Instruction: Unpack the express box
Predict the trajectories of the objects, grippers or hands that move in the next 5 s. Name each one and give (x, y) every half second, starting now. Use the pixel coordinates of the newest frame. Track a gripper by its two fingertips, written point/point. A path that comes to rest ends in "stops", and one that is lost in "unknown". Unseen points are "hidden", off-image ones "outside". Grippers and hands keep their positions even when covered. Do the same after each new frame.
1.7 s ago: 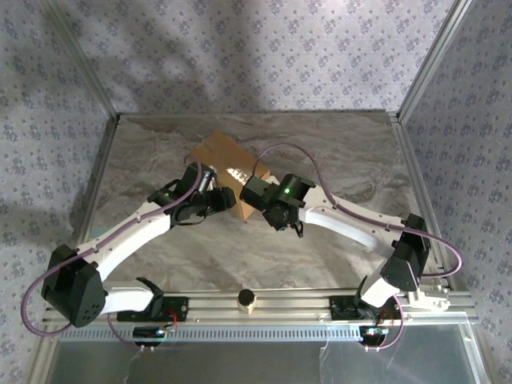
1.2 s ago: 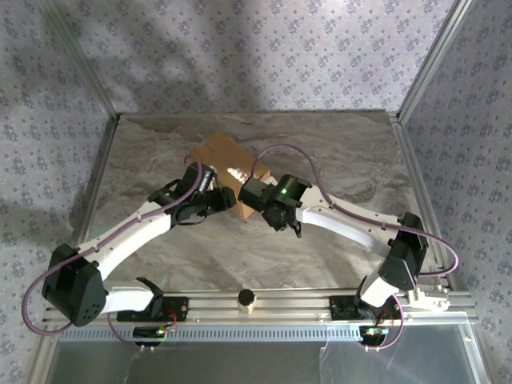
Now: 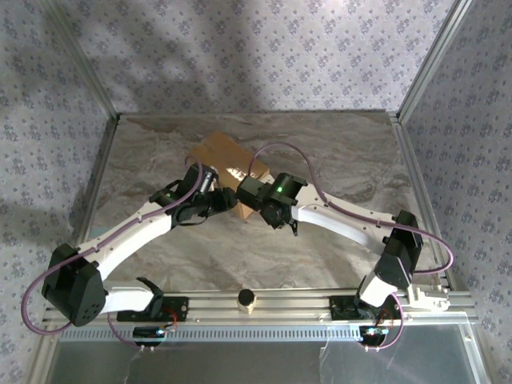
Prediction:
brown taped cardboard box: (230, 174) (229, 174) (227, 174) (225, 174) (224, 174) (221, 175) (219, 175) (216, 175) (214, 174) (210, 178) (196, 191)
robot's right gripper: (282, 214)/(291, 208) (282, 214)/(290, 207) (280, 214)/(288, 207) (277, 217)/(285, 210) (274, 218)/(283, 212) (273, 219)/(281, 212) (275, 216)/(283, 209) (273, 213)/(281, 206) (270, 213)/(277, 206) (265, 217)/(273, 210) (258, 218)/(267, 212)

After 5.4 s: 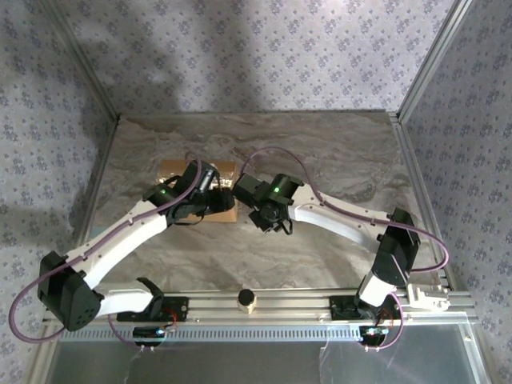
brown taped cardboard box: (197, 190) (197, 190) (197, 190) (197, 190) (201, 189) (204, 188) (207, 186) stops
robot's left gripper: (216, 203)/(230, 200) (187, 200)/(201, 195) (136, 188)/(152, 177) (149, 184)/(164, 173) (169, 172)/(183, 164) (172, 167)/(185, 160) (172, 164)/(185, 157) (172, 164)/(186, 157) (172, 164)/(186, 157) (174, 163)/(188, 156) (178, 156)/(192, 149)
robot's right gripper: (266, 221)/(274, 215) (272, 220)/(280, 214) (275, 215)/(284, 209) (275, 212)/(283, 207) (275, 211)/(284, 206) (277, 203)/(285, 198) (274, 202)/(282, 196) (272, 203)/(280, 197) (272, 203)/(280, 197) (273, 206)/(281, 199) (277, 212)/(285, 205)

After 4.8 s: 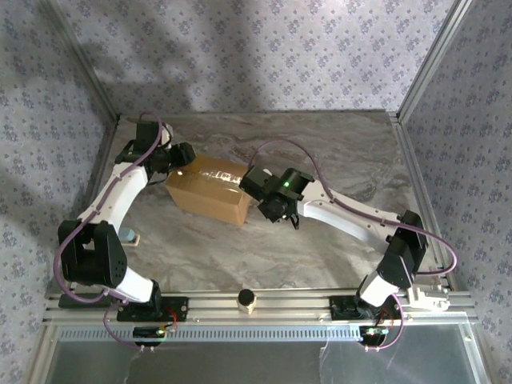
robot's left gripper: (178, 161)/(191, 154) (175, 157)/(189, 151) (174, 157)/(189, 151) (176, 162)/(191, 156) (176, 162)/(191, 156) (176, 162)/(191, 156) (176, 162)/(190, 156) (174, 164)/(189, 158) (194, 190)/(209, 185) (198, 187)/(213, 182) (202, 184)/(216, 180)
robot's right gripper: (276, 209)/(284, 202) (278, 213)/(286, 207) (274, 222)/(282, 215) (275, 224)/(283, 218) (274, 222)/(282, 216) stops

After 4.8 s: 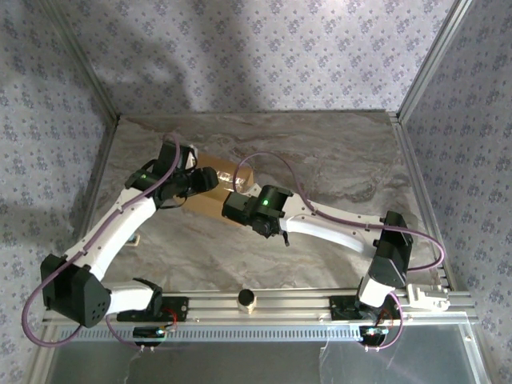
brown taped cardboard box: (211, 186) (214, 185) (217, 183) (216, 182) (213, 182) (210, 182) (206, 181) (205, 179) (207, 179) (212, 177) (224, 176)
robot's left gripper: (200, 185)/(214, 180) (204, 183)/(218, 179) (206, 181)/(219, 175) (206, 180)/(219, 174) (212, 178)/(226, 173) (203, 205)/(211, 202) (207, 210)/(215, 207) (211, 209)/(218, 205) stops
robot's right gripper: (274, 219)/(282, 212) (274, 218)/(282, 211) (273, 219)/(281, 211) (273, 219)/(281, 212) (269, 218)/(276, 210) (266, 216)/(273, 208) (263, 214)/(270, 205) (262, 214)/(268, 205) (260, 214)/(267, 206) (258, 217)/(265, 209) (261, 222)/(269, 215)

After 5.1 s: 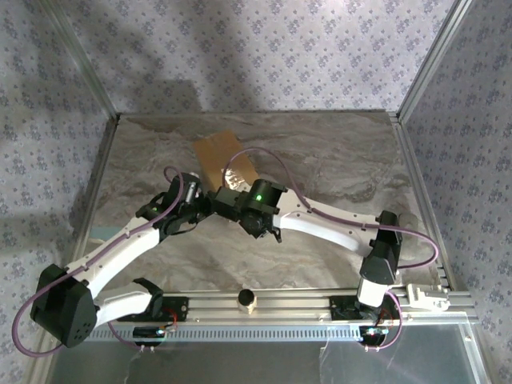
robot's left gripper: (212, 206)/(219, 201) (214, 204)/(220, 200) (212, 204)/(219, 200) (212, 205)/(220, 201) (216, 203)/(223, 199) (217, 202)/(224, 198) (217, 202)/(224, 198) (216, 202)/(223, 198) (217, 201)/(224, 197) (216, 200)/(223, 197) (202, 191)/(212, 187)

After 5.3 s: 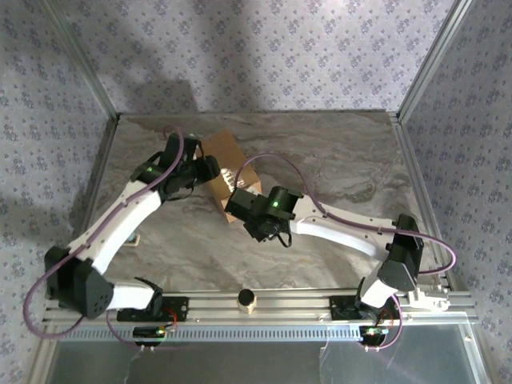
yellow and black utility knife: hidden hidden (271, 202) (272, 181) (262, 178) (257, 175) (258, 169) (262, 153) (242, 120) (231, 101) (234, 99)
robot's left gripper: (201, 173)/(215, 168) (209, 167)/(221, 162) (211, 165)/(223, 161) (230, 172)/(244, 168) (253, 175)/(262, 171) (260, 176)/(266, 173) (266, 169)/(268, 168) (267, 147)/(268, 146) (241, 102)/(243, 101) (222, 85)/(224, 84) (222, 85)/(223, 83)
robot's right gripper: (260, 228)/(269, 222) (260, 230)/(269, 224) (278, 224)/(287, 219) (279, 203)/(289, 198) (269, 201)/(278, 196) (263, 202)/(273, 197) (264, 199)/(273, 195) (268, 179)/(287, 175) (275, 145)/(289, 145) (260, 123)/(268, 124) (249, 118)/(253, 115)

